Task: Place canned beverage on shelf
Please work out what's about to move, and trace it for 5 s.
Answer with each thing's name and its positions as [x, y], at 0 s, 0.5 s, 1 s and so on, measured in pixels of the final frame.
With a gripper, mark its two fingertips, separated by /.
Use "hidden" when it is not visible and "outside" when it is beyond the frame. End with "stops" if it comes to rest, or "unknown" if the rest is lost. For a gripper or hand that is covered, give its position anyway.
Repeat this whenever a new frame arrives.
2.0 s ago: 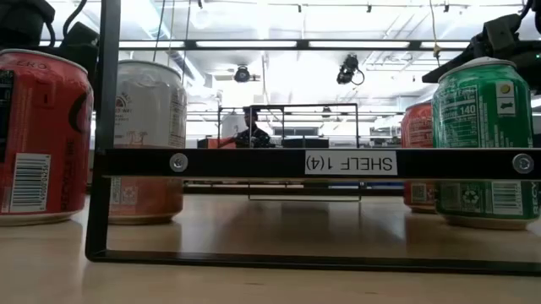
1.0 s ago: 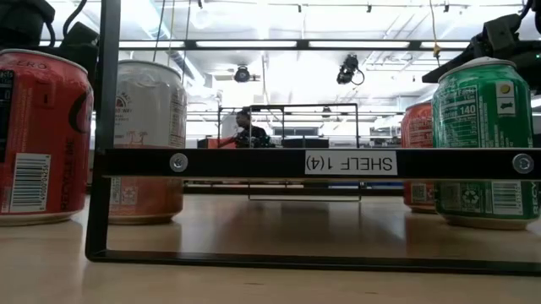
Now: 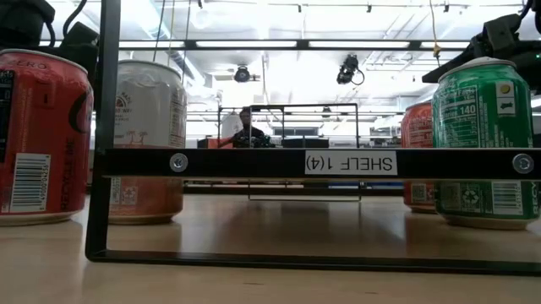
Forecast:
robot's left gripper: [148, 97]/[149, 93] [148, 97]/[149, 93] [148, 93]/[150, 85] [149, 81]/[151, 65] [149, 57]/[141, 38] [149, 41]/[140, 22] [169, 43]/[164, 26] [185, 29]/[178, 10] [185, 14]/outside [194, 11]/outside [195, 11]/outside
robot's right gripper: [419, 81]/[422, 106] [419, 81]/[422, 106] [419, 81]/[422, 106] [419, 81]/[422, 105] [422, 33]/[421, 63] [430, 10]/[423, 46] [424, 16]/[418, 48] [398, 22]/[397, 50] [379, 43]/[379, 64] [378, 58]/[373, 72] [425, 102]/[398, 108]

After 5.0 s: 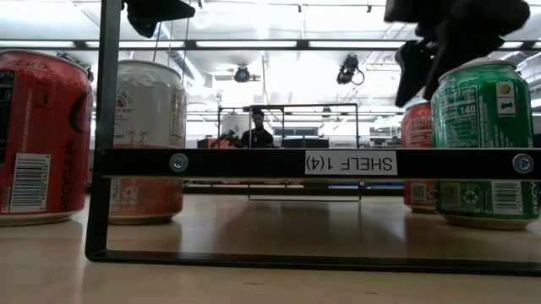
orange Fanta can: [429, 157] [429, 157] [418, 151] [405, 123] [359, 108] [341, 130] [336, 133] stops
robot's right gripper: [425, 102]/[398, 108] [440, 138]/[412, 139] [429, 136]/[418, 141] [409, 106]/[400, 113] [361, 93]/[356, 103] [347, 118]/[343, 122] [335, 106]/[332, 112] [346, 98]/[343, 101] [348, 92]/[345, 97] [367, 82]/[358, 89] [362, 123]/[355, 127]

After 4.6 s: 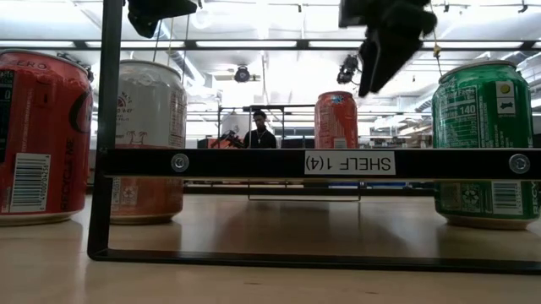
orange Fanta can: [336, 133] [336, 133] [326, 132] stops
robot's left gripper: [197, 7]/outside [197, 7]/outside [197, 7]/outside [197, 7]/outside [199, 11]/outside [199, 12]/outside [199, 11]/outside [199, 11]/outside [199, 12]/outside [199, 12]/outside [205, 16]/outside
robot's right gripper: [371, 95]/[361, 99] [361, 124]/[354, 130] [359, 101]/[349, 119] [331, 52]/[324, 70] [306, 59]/[310, 67] [315, 93]/[317, 87] [310, 92]/[319, 86] [303, 90]/[320, 87] [327, 65]/[336, 68] [351, 74]/[353, 79] [335, 91]/[338, 98]

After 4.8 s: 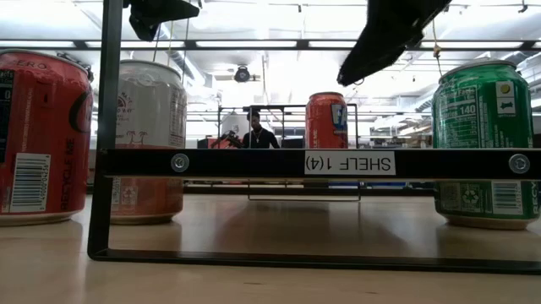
robot's left gripper: [199, 11]/outside [218, 40]/[218, 23] [221, 39]/[219, 19] outside outside outside outside [17, 31]/[9, 5] [52, 49]/[47, 11] [70, 73]/[67, 47] [36, 114]/[15, 101]
robot's right gripper: [342, 77]/[343, 86] [328, 100]/[334, 104] [329, 95]/[333, 101] [342, 56]/[344, 65] [333, 59]/[331, 61] [326, 58]/[325, 55] [318, 55]/[317, 51] [318, 49]/[309, 45] [318, 53]/[308, 52] [323, 52]/[311, 52] [325, 50]/[313, 50]

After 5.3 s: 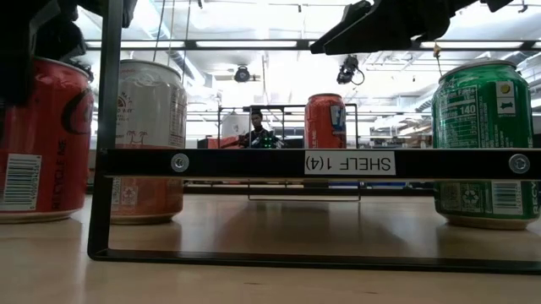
red Coke Zero can: [41, 140] [86, 128] hidden [238, 107] [264, 123] [261, 126] [262, 129] [262, 132] [263, 132] stops
robot's left gripper: [47, 116]/[23, 106] [84, 105]/[60, 99] [175, 96]/[155, 93] [239, 94]/[223, 91] [262, 110]/[245, 111] [261, 114]/[244, 115] [259, 118]/[243, 119] [260, 117]/[247, 120] [262, 116]/[248, 119] [263, 114]/[248, 119] [261, 112]/[246, 122]
robot's right gripper: [325, 50]/[313, 50] [331, 56]/[317, 56] [359, 70]/[338, 70] [372, 62]/[357, 73] [373, 62]/[359, 74] [371, 63]/[358, 74] stops

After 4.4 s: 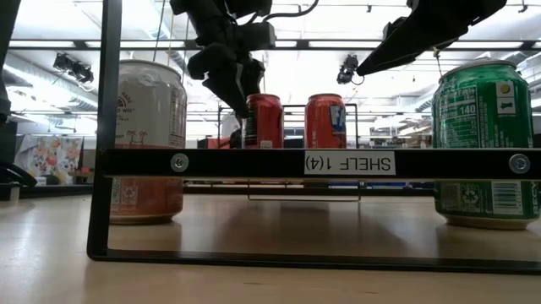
robot's left gripper: [263, 115]/[248, 119] [260, 113]/[244, 123] [260, 109]/[247, 123] [245, 106]/[232, 118] [247, 106]/[250, 105] [243, 117]/[262, 113] [244, 115]/[259, 116] [237, 108]/[252, 118] [236, 105]/[239, 105] [247, 91]/[244, 89] [228, 92]/[221, 90]
robot's right gripper: [370, 61]/[358, 73] [369, 59]/[357, 72] [369, 58]/[357, 71] [368, 55]/[355, 69] [367, 52]/[354, 68] [369, 39]/[354, 59] [369, 39]/[354, 58] [368, 37]/[353, 57] [377, 28]/[362, 50] [346, 91]/[347, 95] [326, 110]/[336, 116]

